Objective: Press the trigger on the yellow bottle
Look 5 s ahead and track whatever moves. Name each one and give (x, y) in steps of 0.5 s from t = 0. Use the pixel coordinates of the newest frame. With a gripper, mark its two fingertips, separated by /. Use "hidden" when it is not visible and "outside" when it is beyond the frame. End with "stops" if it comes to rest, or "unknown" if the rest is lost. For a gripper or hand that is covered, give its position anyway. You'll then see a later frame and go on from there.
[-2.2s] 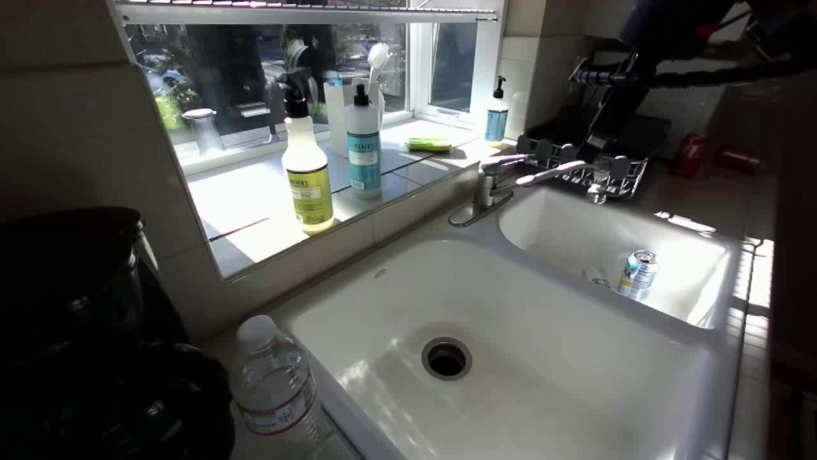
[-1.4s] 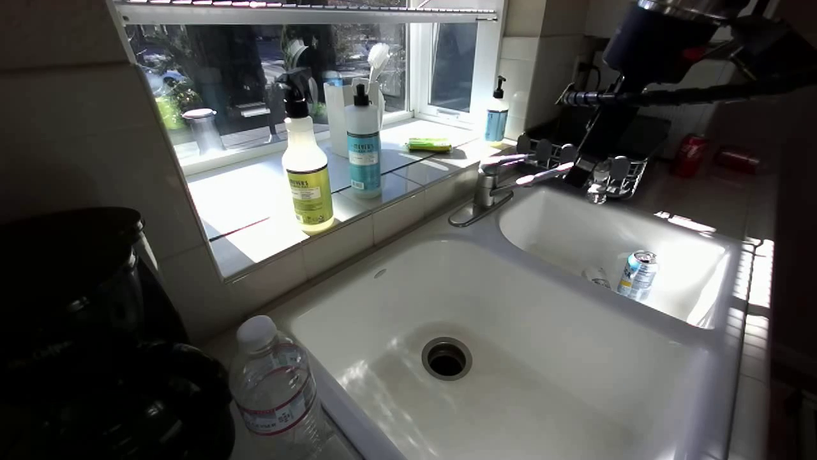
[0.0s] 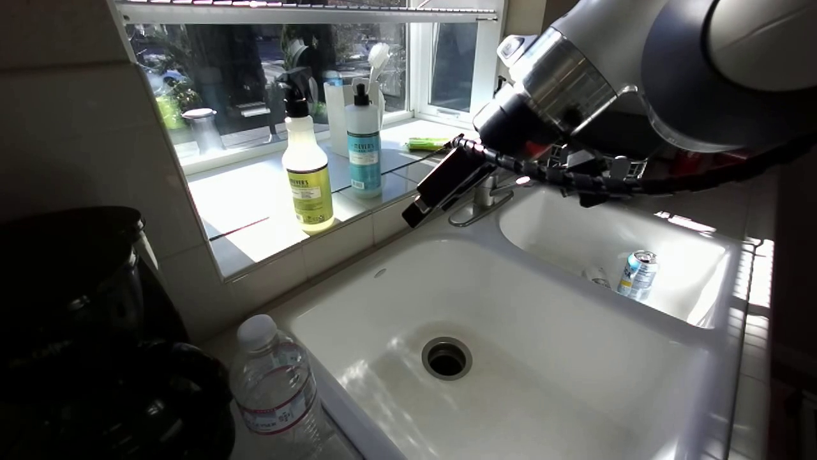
black robot gripper: (408, 222)/(443, 207) (388, 213)/(423, 196) (367, 182)/(401, 168) (363, 143)/(396, 129) (365, 126)/(396, 111) (369, 120)/(399, 106) (371, 110)/(396, 97) (347, 120)/(372, 107) (323, 126)/(351, 113) (309, 119)/(341, 106) (295, 112)/(331, 98)

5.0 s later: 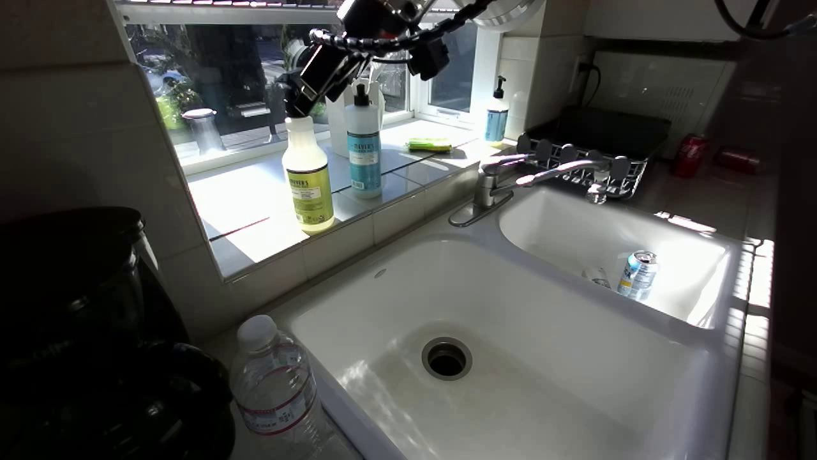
black robot gripper: (295, 112)/(331, 98) (293, 114)/(327, 102) (292, 115)/(325, 104) (291, 116)/(321, 106) (289, 117)/(317, 107) (285, 116)/(315, 106) (281, 115)/(314, 105) (280, 115)/(310, 106) stops

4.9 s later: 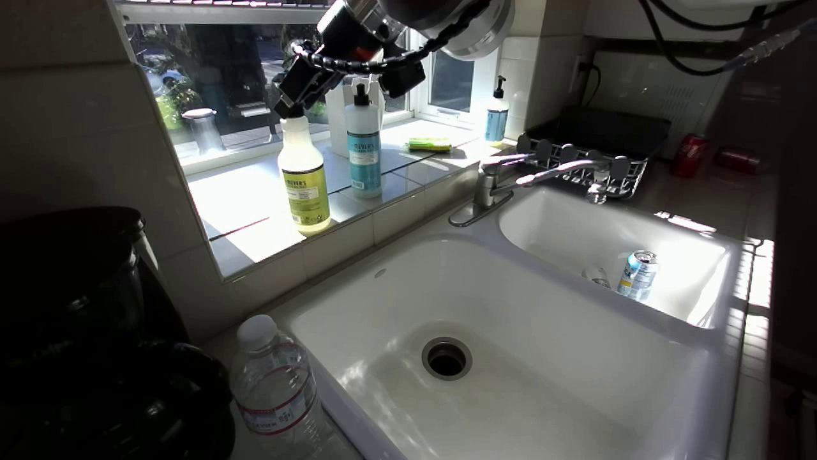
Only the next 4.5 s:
black robot gripper: (280, 114)/(305, 105) (279, 112)/(310, 103) (282, 108)/(316, 99) (288, 98)/(323, 90) (294, 86)/(330, 78) (300, 74)/(337, 65) (321, 45)/(356, 41) (345, 19)/(377, 21) (377, 12)/(404, 15) (401, 8)/(426, 10)

